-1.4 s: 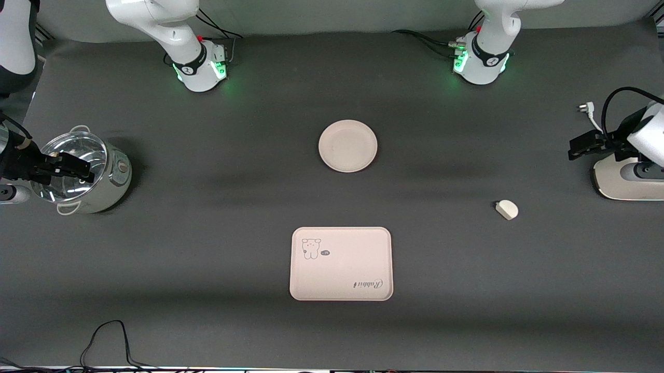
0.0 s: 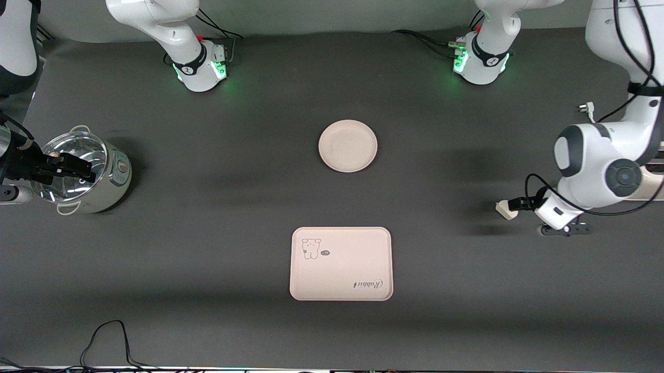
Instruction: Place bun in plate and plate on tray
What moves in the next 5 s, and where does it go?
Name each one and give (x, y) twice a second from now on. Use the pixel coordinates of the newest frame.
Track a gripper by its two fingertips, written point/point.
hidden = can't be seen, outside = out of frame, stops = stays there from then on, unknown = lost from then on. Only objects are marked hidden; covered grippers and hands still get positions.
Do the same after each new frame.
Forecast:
small white bun: (506, 209) (506, 209) (506, 209) (506, 209) hidden hidden hidden hidden hidden (353, 148) (353, 148)
robot's left gripper: (513, 208)/(543, 207) (502, 205)/(530, 203) (500, 206)/(520, 204) (501, 206)/(505, 206) (460, 182)/(463, 182) (367, 135)/(370, 134) (347, 137)/(350, 136) (338, 145)/(358, 141) (347, 154)/(376, 151) (426, 160)/(464, 159) (535, 163)/(579, 157)
robot's right gripper: (53, 181)/(93, 179) (53, 181)/(93, 179) (53, 181)/(93, 179) (54, 181)/(93, 179) (54, 181)/(93, 179) (54, 181)/(93, 179) (54, 181)/(94, 179) (54, 181)/(94, 179) (54, 181)/(94, 179) (89, 176)/(128, 173) (217, 127)/(256, 125)

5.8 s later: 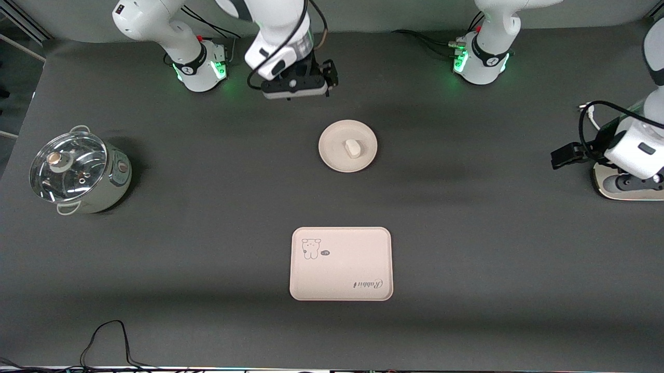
small white bun: (353, 148) (353, 148) (353, 148) (353, 148) (353, 148) (353, 148) (354, 147) (354, 144) (352, 135) (352, 144) (355, 205)
round beige plate: (348, 145) (348, 145) (348, 145) (348, 145) (348, 145) (348, 145) (348, 144) (348, 142) (346, 133) (345, 142) (349, 203)
robot's left gripper: (556, 165)/(598, 161) (570, 159)/(614, 156) (568, 156)/(612, 153) stops
robot's right gripper: (292, 99)/(327, 95) (294, 133)/(322, 131) (305, 149)/(331, 147) (307, 148)/(331, 147) (310, 146)/(331, 144) (313, 145)/(328, 144) (319, 145)/(322, 145) (320, 143)/(321, 143) (314, 134)/(315, 133) (311, 139)/(313, 138) (313, 205)/(314, 205)

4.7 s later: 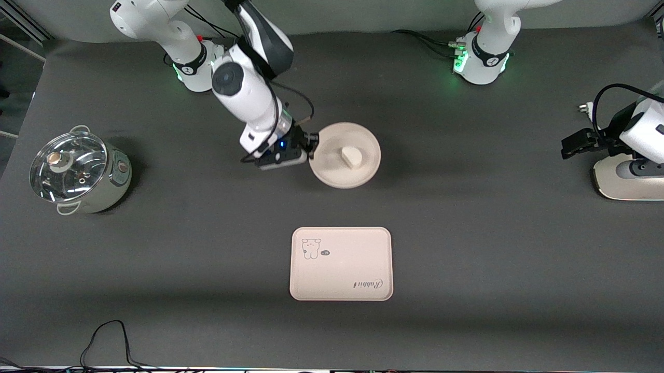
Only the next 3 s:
small white bun: (352, 156) (357, 225) (357, 248) (357, 262) stops
round beige plate: (345, 155) (351, 222) (351, 245) (351, 259) stops
robot's right gripper: (310, 156)/(312, 156) (314, 225)/(315, 225) (318, 256)/(319, 256) (319, 257)/(320, 257) (311, 258)/(329, 258) (222, 221)/(256, 221) (94, 163)/(134, 162)

